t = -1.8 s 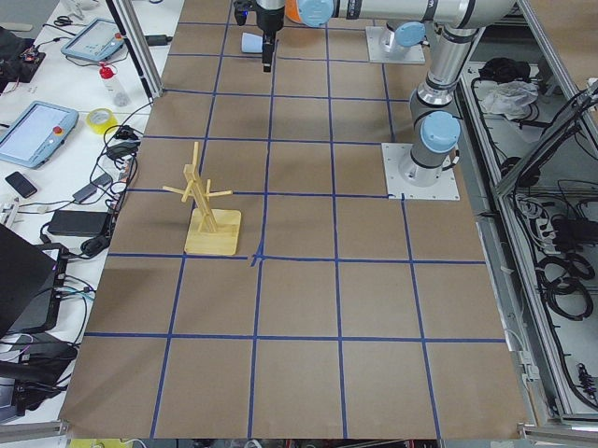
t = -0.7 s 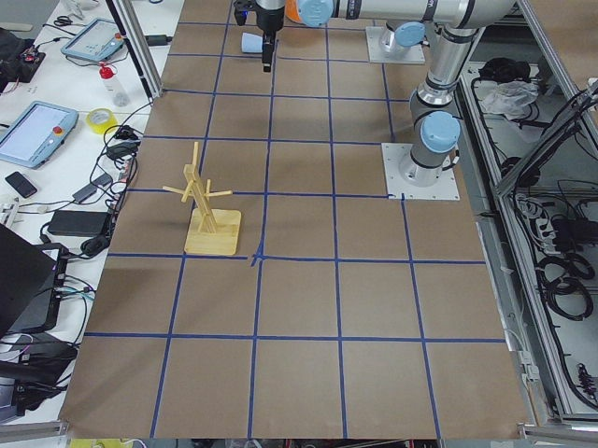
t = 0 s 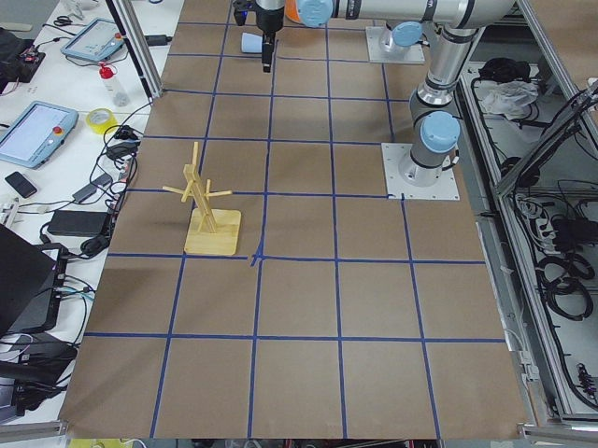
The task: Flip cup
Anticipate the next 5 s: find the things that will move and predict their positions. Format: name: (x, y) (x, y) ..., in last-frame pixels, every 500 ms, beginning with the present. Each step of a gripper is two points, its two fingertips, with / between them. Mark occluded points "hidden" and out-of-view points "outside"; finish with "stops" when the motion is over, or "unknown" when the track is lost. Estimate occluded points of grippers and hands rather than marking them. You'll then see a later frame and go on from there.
light blue cup: (252, 43) (252, 43) (252, 43) (252, 43) (252, 43) (252, 43) (252, 41) (253, 40) (255, 52) (256, 69) (259, 83)
left gripper: outside outside (247, 39)/(248, 29) (247, 41)/(248, 31) (247, 45)/(248, 35) (247, 49)/(248, 39) (247, 48)/(248, 38) (249, 46)/(249, 37) (258, 57)/(253, 47) (266, 70)/(251, 63) (270, 81)/(251, 76)

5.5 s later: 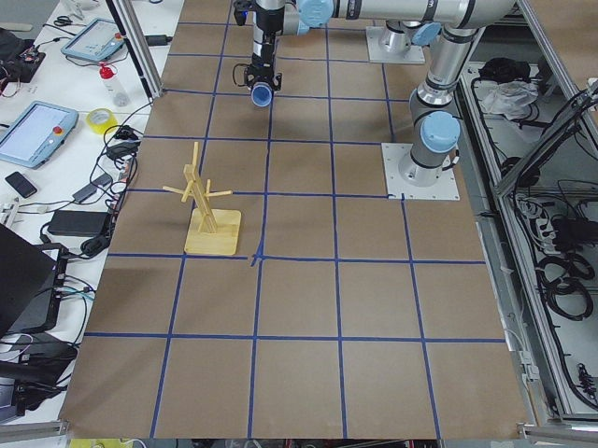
light blue cup: (262, 94) (262, 99) (262, 101) (262, 101) hidden hidden hidden hidden (223, 92) (222, 111) (220, 137)
left gripper: (273, 91)/(252, 89) (274, 95)/(252, 93) (273, 88)/(251, 86) (272, 76)/(248, 72) outside outside outside outside outside outside outside
right gripper: (267, 72)/(267, 67) (267, 72)/(267, 67) (263, 75)/(263, 70) (257, 80)/(257, 74) (256, 89)/(256, 83) (257, 101)/(257, 94) (249, 101)/(249, 95) (237, 97)/(237, 92) (226, 93)/(226, 89) (222, 109)/(222, 104) (221, 132)/(221, 126)

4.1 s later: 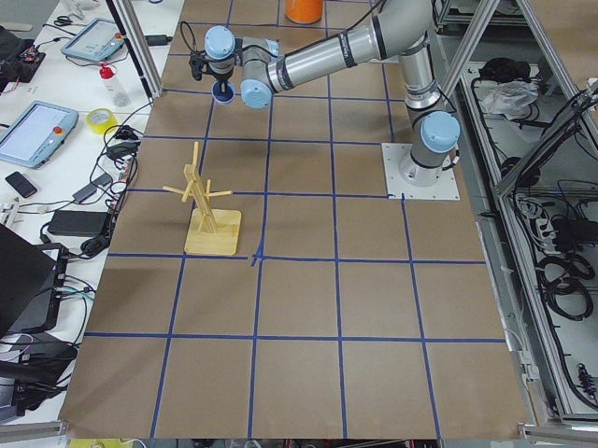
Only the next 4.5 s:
light blue cup: (223, 92) (222, 118) (220, 144) (220, 149) stops
right gripper: (223, 92)/(223, 88) (222, 115)/(222, 110) (221, 138)/(221, 133) (219, 141)/(219, 135) (218, 138)/(217, 132) (216, 135)/(215, 129) (231, 118)/(231, 112) (252, 96)/(252, 91) (273, 74)/(273, 69) (276, 66)/(276, 61)

